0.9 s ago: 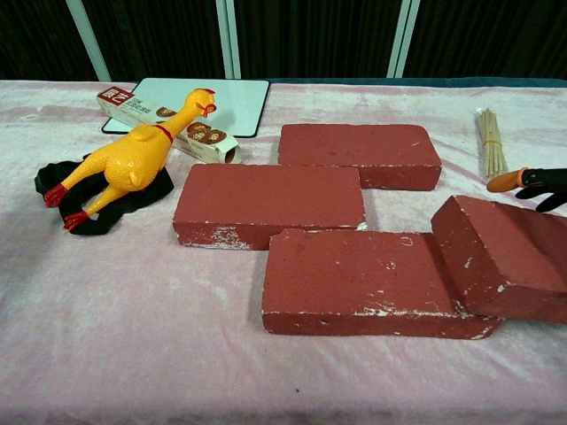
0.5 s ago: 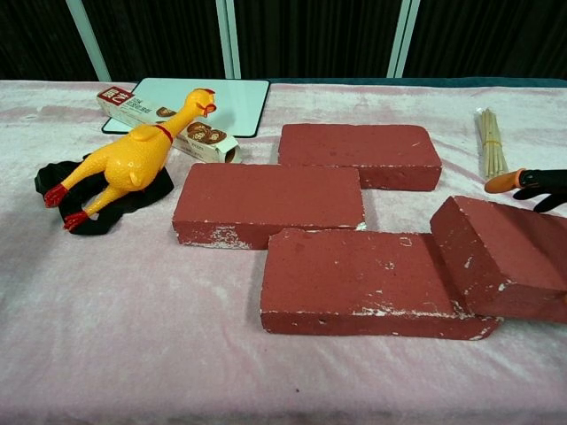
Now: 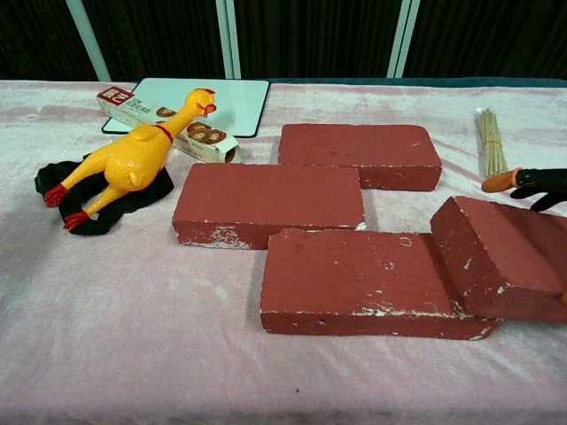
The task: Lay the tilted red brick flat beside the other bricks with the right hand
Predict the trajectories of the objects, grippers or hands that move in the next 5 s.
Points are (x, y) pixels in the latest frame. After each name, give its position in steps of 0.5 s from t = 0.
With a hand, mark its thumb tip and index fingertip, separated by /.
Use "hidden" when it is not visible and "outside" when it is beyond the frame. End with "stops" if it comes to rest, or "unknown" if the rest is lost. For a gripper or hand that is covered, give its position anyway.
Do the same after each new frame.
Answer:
red brick: (532, 264) (532, 264) (529, 261) (532, 243) (549, 194) (537, 185) (506, 182) (492, 186) (478, 189) (472, 188) (467, 191)
right robot hand: (561, 299)/(482, 188) (561, 302)/(479, 191) (549, 298)/(475, 189) (548, 275)/(479, 181) (565, 221)/(504, 142) (523, 212)/(475, 141) (471, 205)/(437, 137) (454, 208)/(421, 142) (439, 212)/(407, 146) (430, 212)/(399, 146) (420, 215)/(391, 150)

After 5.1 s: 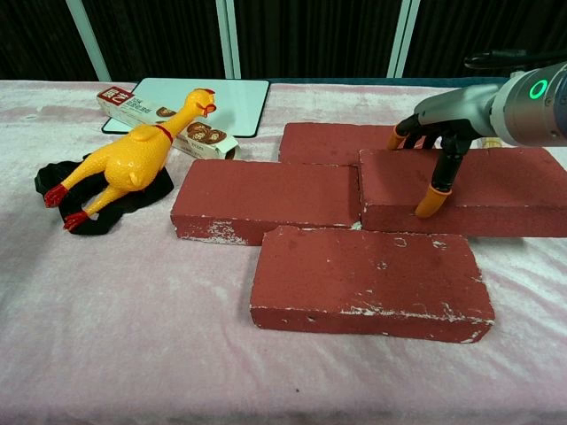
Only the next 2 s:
red brick: (466, 192) (462, 193) (457, 212) stops
right robot hand: (418, 215)/(389, 151) (413, 215)/(385, 150) (412, 215)/(383, 143) (428, 181)/(398, 102) (460, 135)/(427, 42)

